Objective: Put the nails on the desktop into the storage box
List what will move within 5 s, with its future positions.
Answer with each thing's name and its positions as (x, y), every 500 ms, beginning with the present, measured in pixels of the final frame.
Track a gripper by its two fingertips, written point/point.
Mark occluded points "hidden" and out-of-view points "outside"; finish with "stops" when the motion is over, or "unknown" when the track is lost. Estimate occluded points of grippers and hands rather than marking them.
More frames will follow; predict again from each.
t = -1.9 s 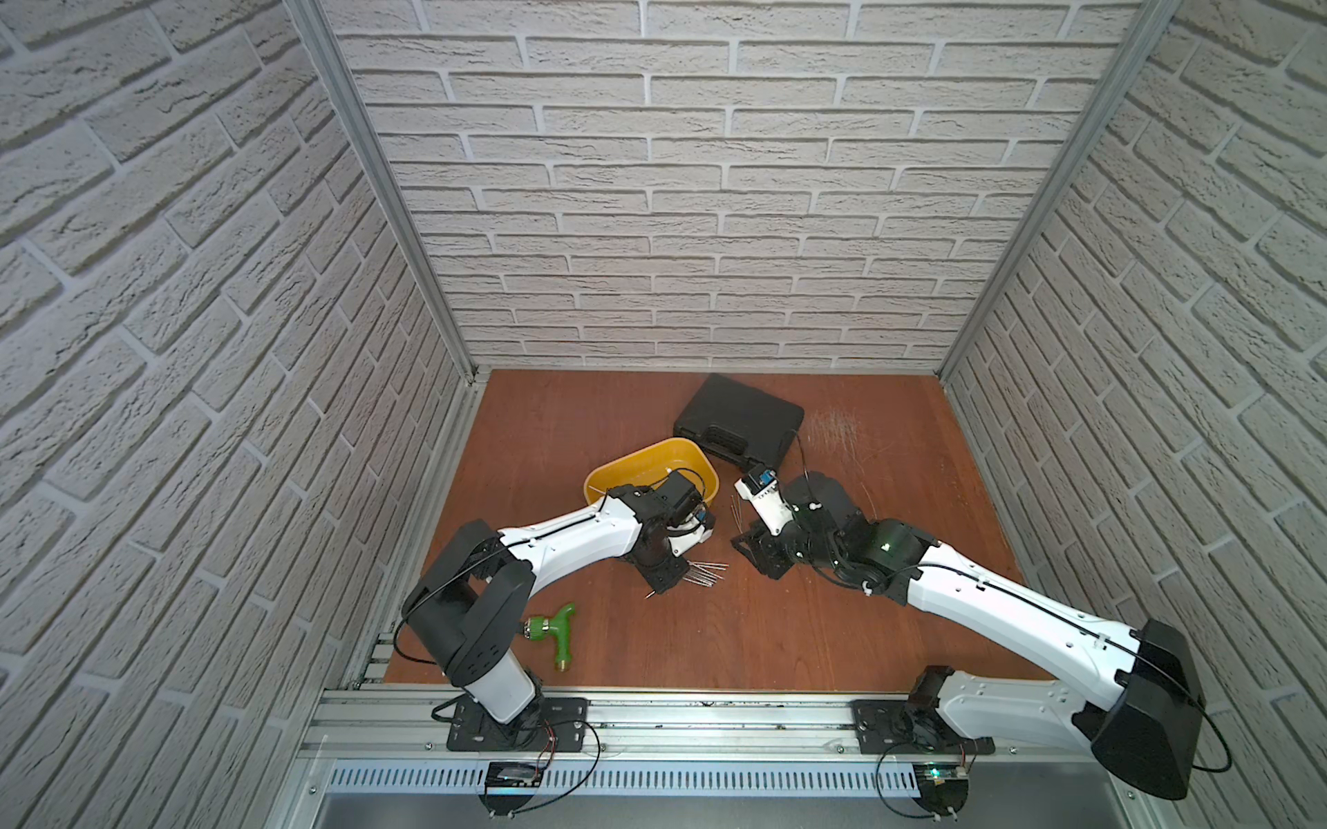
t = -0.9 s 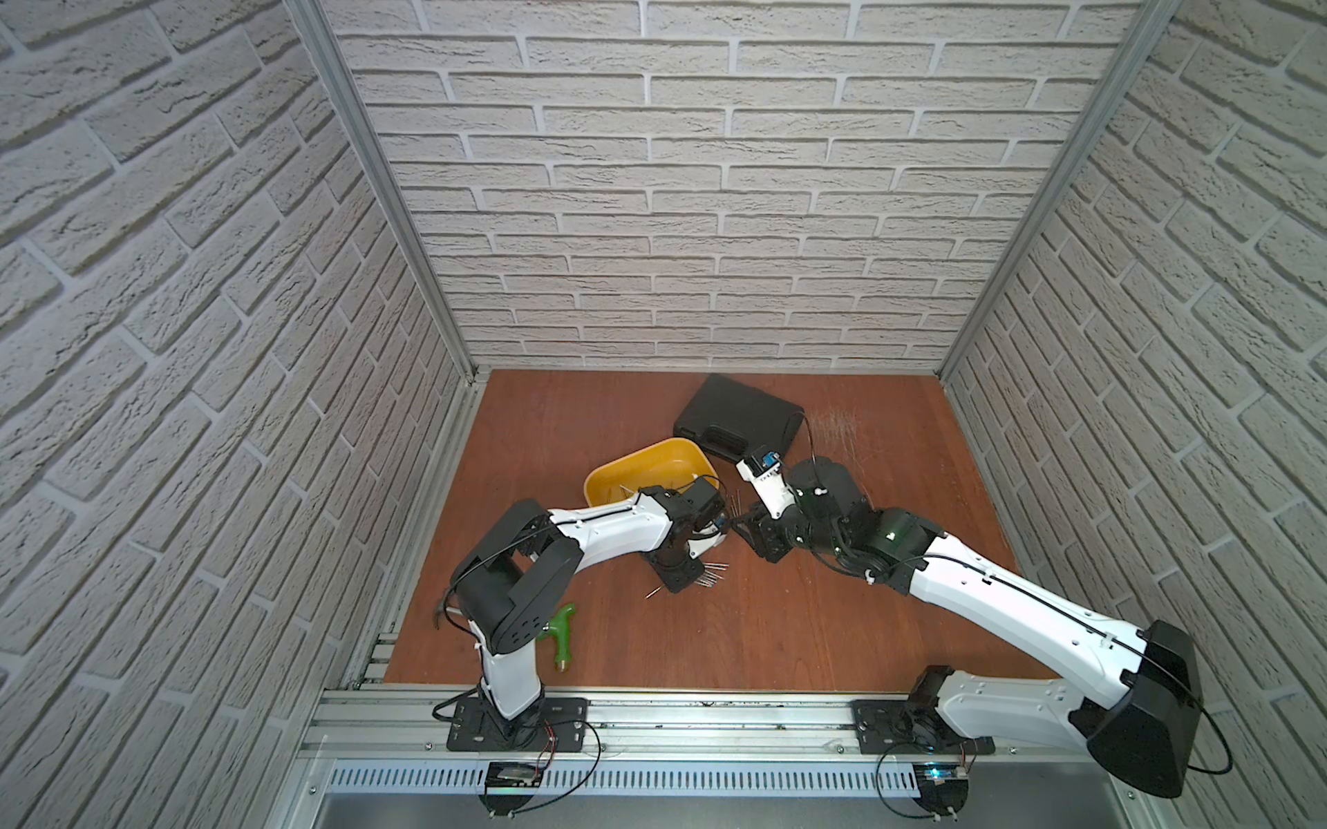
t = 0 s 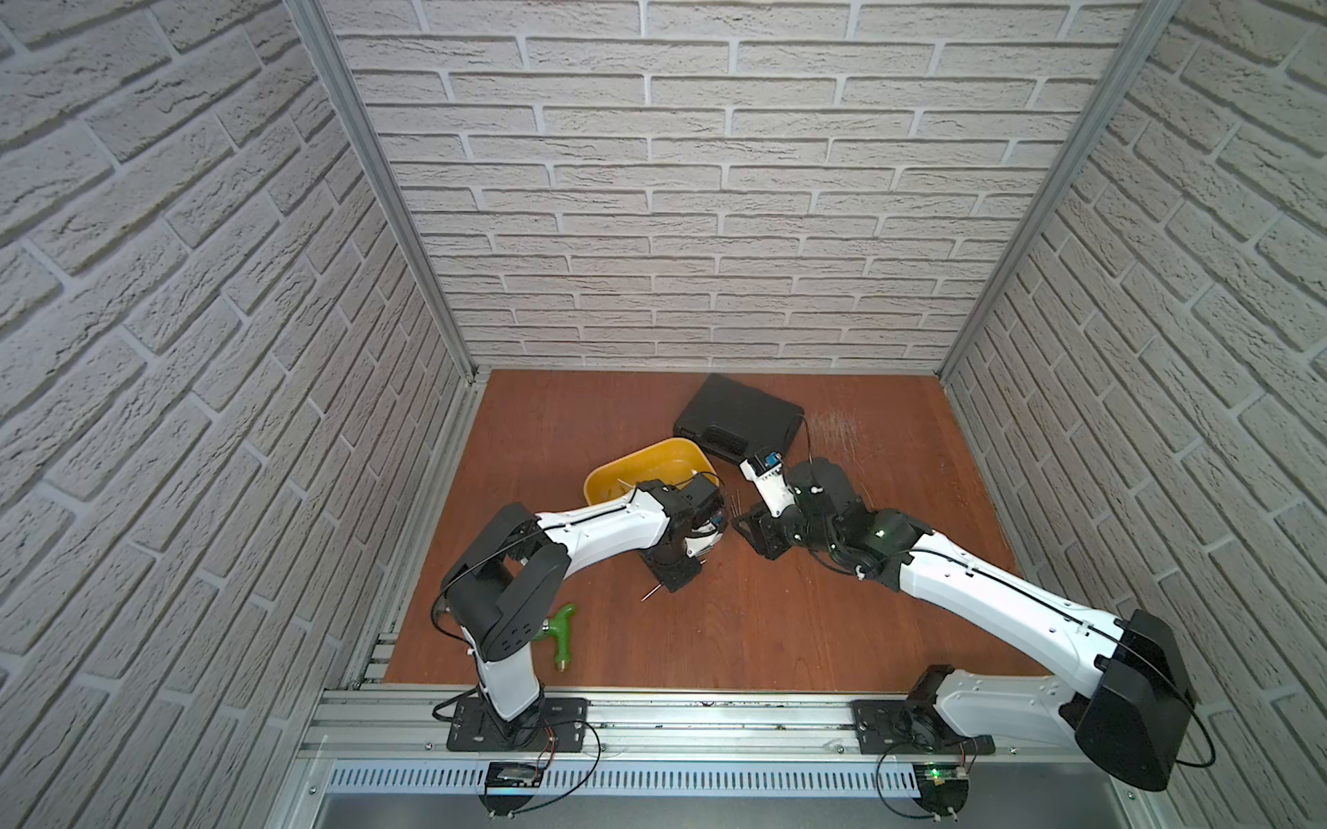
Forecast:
robot's left gripper: (670, 576)/(673, 579) (671, 541)/(674, 544) (678, 530)/(682, 533) (682, 528)/(686, 530) (683, 526)/(687, 529) (682, 527)/(685, 529) (685, 526)/(688, 527) (694, 521)/(698, 522) (655, 486)/(659, 486) (644, 497)/(652, 497) (623, 496)/(644, 495)
robot's right gripper: (733, 523)/(751, 511) (735, 521)/(754, 512) (714, 527)/(732, 536) (701, 514)/(714, 526) (694, 509)/(703, 520) (689, 512)/(700, 524) (690, 507)/(691, 508) (706, 504)/(707, 504) (665, 465)/(666, 466) (656, 478)/(657, 478) (651, 471)/(653, 472)

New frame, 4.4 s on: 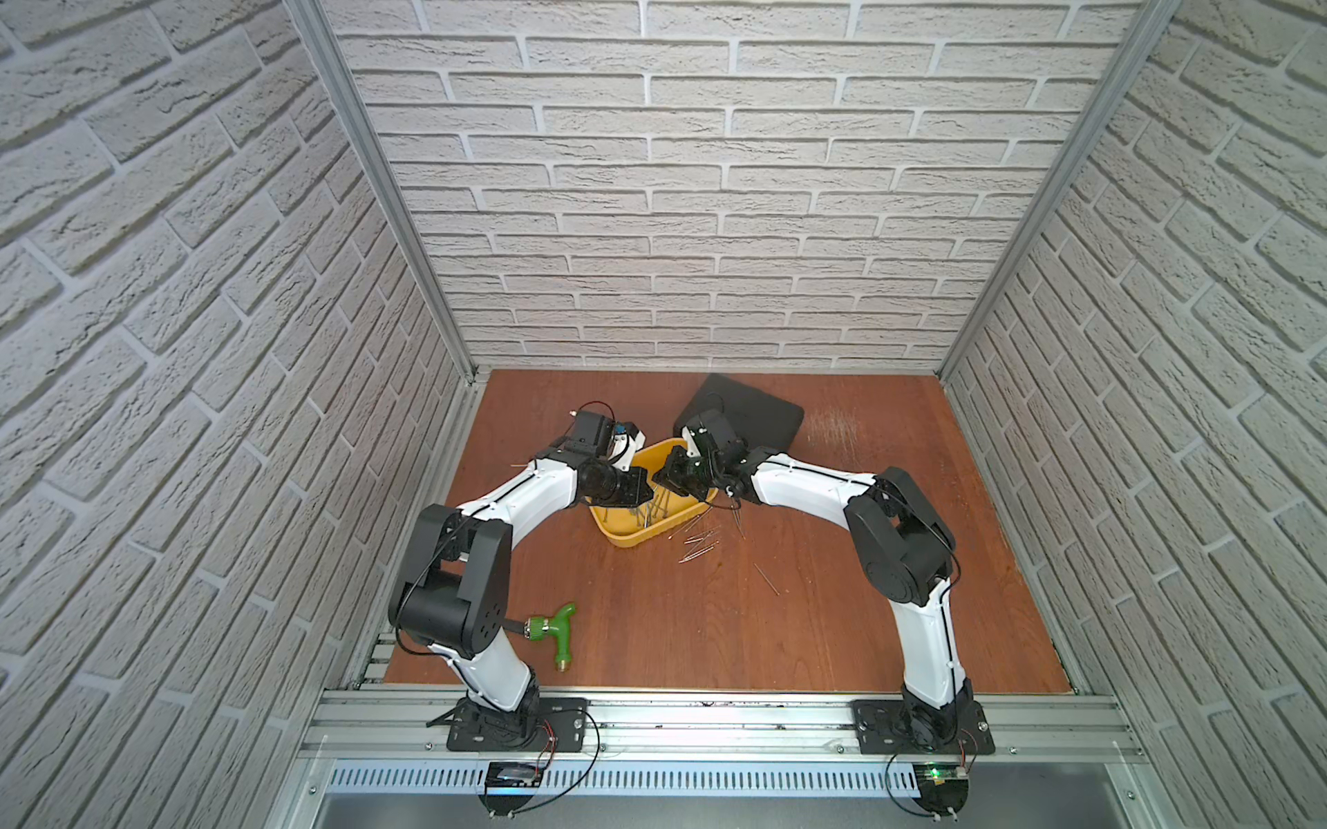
robot's left gripper: (647, 495)/(650, 495) (626, 498)/(646, 497) (609, 486)/(636, 486) (604, 498)/(635, 497) (595, 492)/(641, 491) (628, 522)/(670, 520) (635, 525)/(678, 525) (617, 519)/(660, 515) (595, 511)/(638, 503) (585, 513)/(629, 503) (585, 514)/(628, 504)
robot's right gripper: (655, 476)/(657, 477) (653, 472)/(654, 472) (657, 498)/(658, 498) (659, 516)/(668, 513) (679, 502)/(694, 495) (758, 593)/(785, 581) (756, 588)/(774, 578) (769, 584)/(769, 584) (743, 516)/(744, 516) (680, 497)/(681, 497) (672, 513)/(673, 513)

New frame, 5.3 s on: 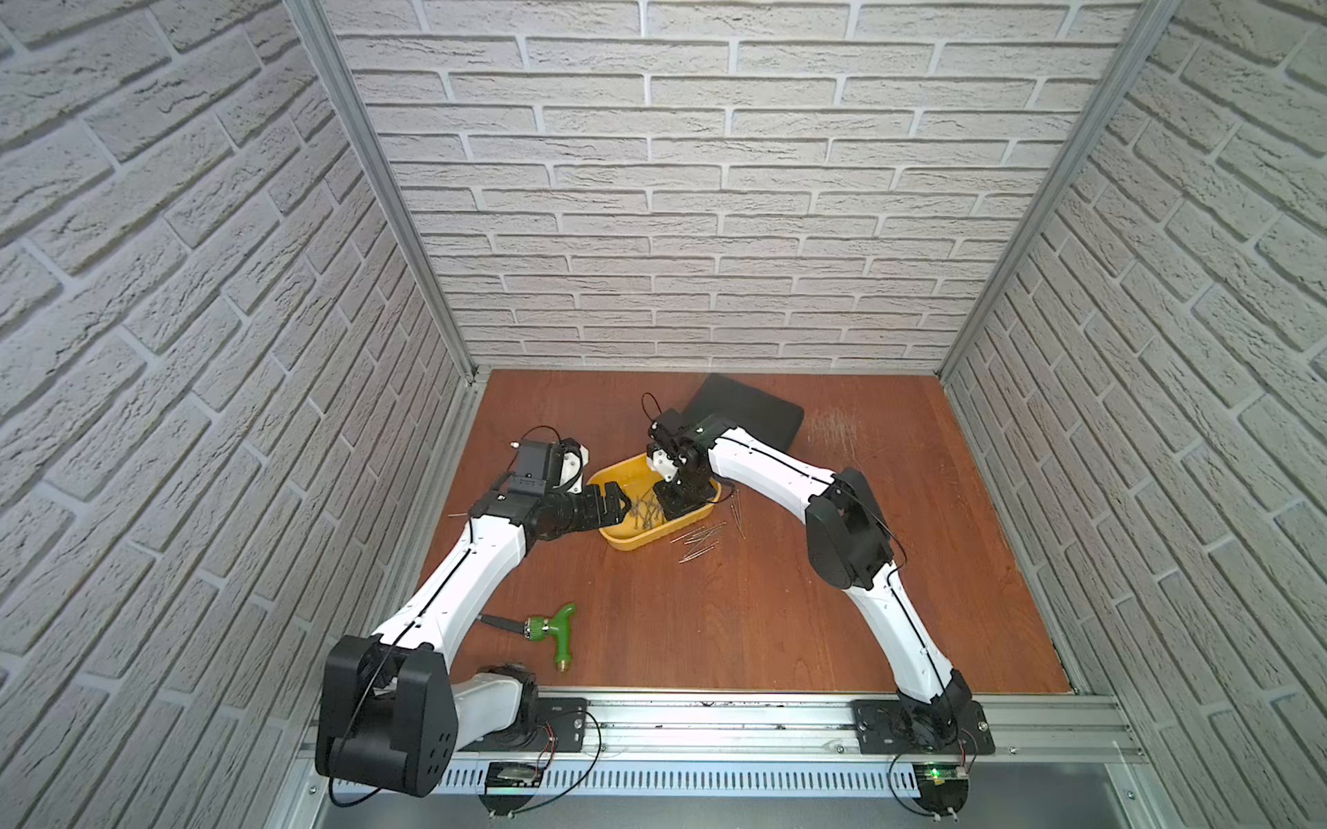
robot's left gripper: (585, 515)/(628, 505) (610, 519)/(655, 517) (626, 527)/(670, 531) (623, 529)/(668, 533) (624, 529)/(668, 533) (619, 534)/(664, 537) (616, 532)/(661, 534) (634, 521)/(676, 518) (643, 504)/(682, 499) (635, 511)/(675, 505) (629, 515)/(669, 508)
robot's right gripper: (668, 517)/(677, 513) (712, 516)/(724, 510) (734, 553)/(745, 547) (737, 540)/(749, 535) (740, 530)/(752, 525) (738, 530)/(745, 527) (751, 542)/(752, 542) stops

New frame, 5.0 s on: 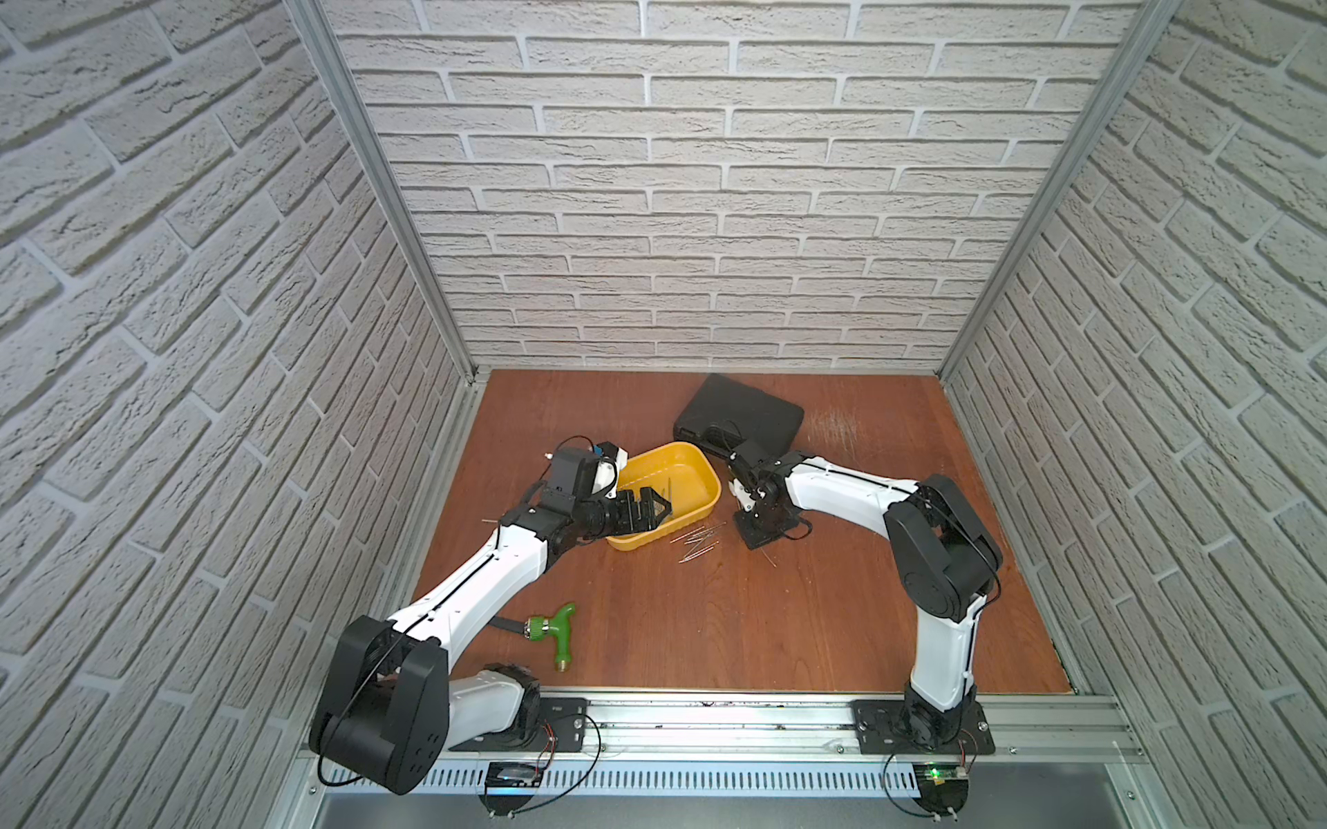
robot's left gripper: (629, 515)/(669, 508) (625, 514)/(664, 506) (602, 517)/(643, 506) (585, 526)/(626, 511) (582, 529)/(624, 514) (591, 531)/(633, 519) (623, 532)/(667, 531) stops
robot's right gripper: (755, 540)/(756, 540) (739, 491)/(741, 490) (675, 469)/(676, 469) (664, 489)/(665, 489) (663, 498)/(665, 497) (668, 477)/(680, 474) (744, 523)/(758, 519) (736, 513)/(749, 509) (738, 504)/(743, 502) (758, 521)/(760, 521) (760, 518)/(762, 518)

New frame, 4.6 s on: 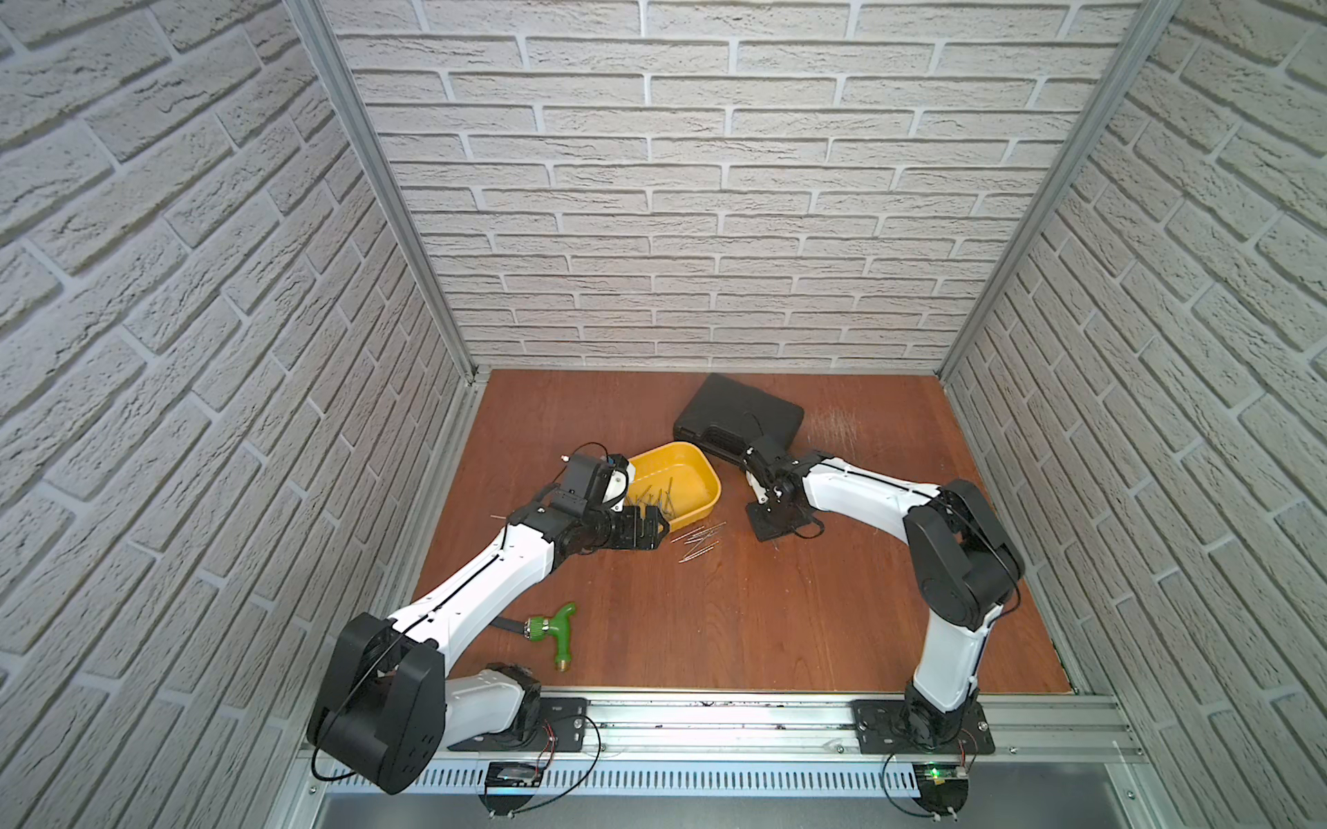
robot's right gripper: (767, 530)/(768, 529) (756, 519)/(758, 518) (745, 509)/(746, 509) (758, 538)/(762, 537) (758, 536)/(766, 533) (759, 536)/(766, 534) (757, 526)/(758, 526) (754, 514)/(764, 512) (767, 551)/(783, 546) stops

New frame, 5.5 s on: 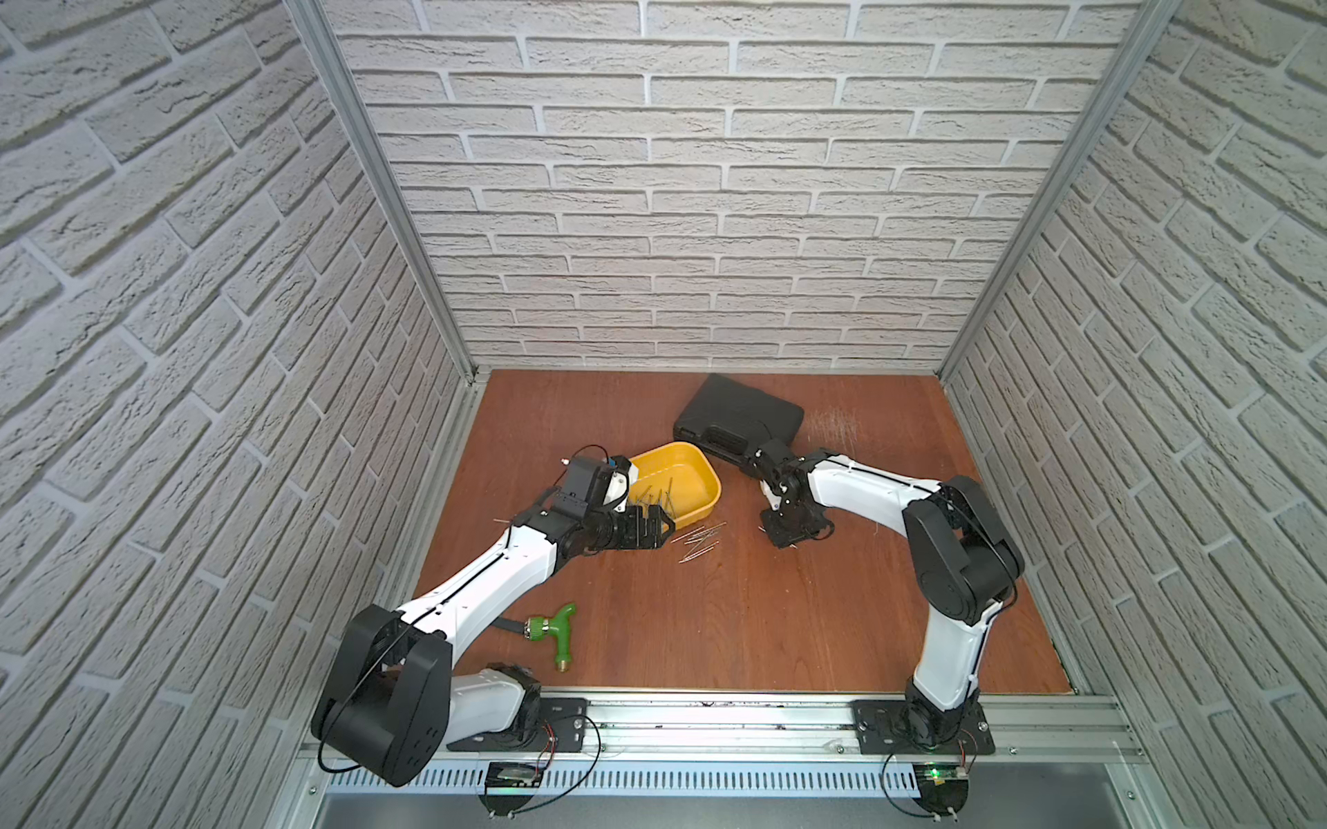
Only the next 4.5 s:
robot's left gripper: (631, 531)/(672, 528) (628, 532)/(670, 529) (625, 537)/(667, 534) (642, 538)/(685, 541) (680, 526)/(722, 542) (676, 529)/(718, 545) (662, 500)/(698, 500) (671, 484)/(694, 474) (680, 484)/(695, 477) (686, 485)/(695, 480)
robot's right gripper: (780, 543)/(795, 538) (748, 548)/(763, 545) (757, 556)/(771, 553) (788, 583)/(817, 580) (815, 624)/(837, 626) (825, 621)/(825, 621) (776, 528)/(777, 529) (712, 502)/(712, 502) (691, 506)/(691, 506) (689, 504)/(689, 504)

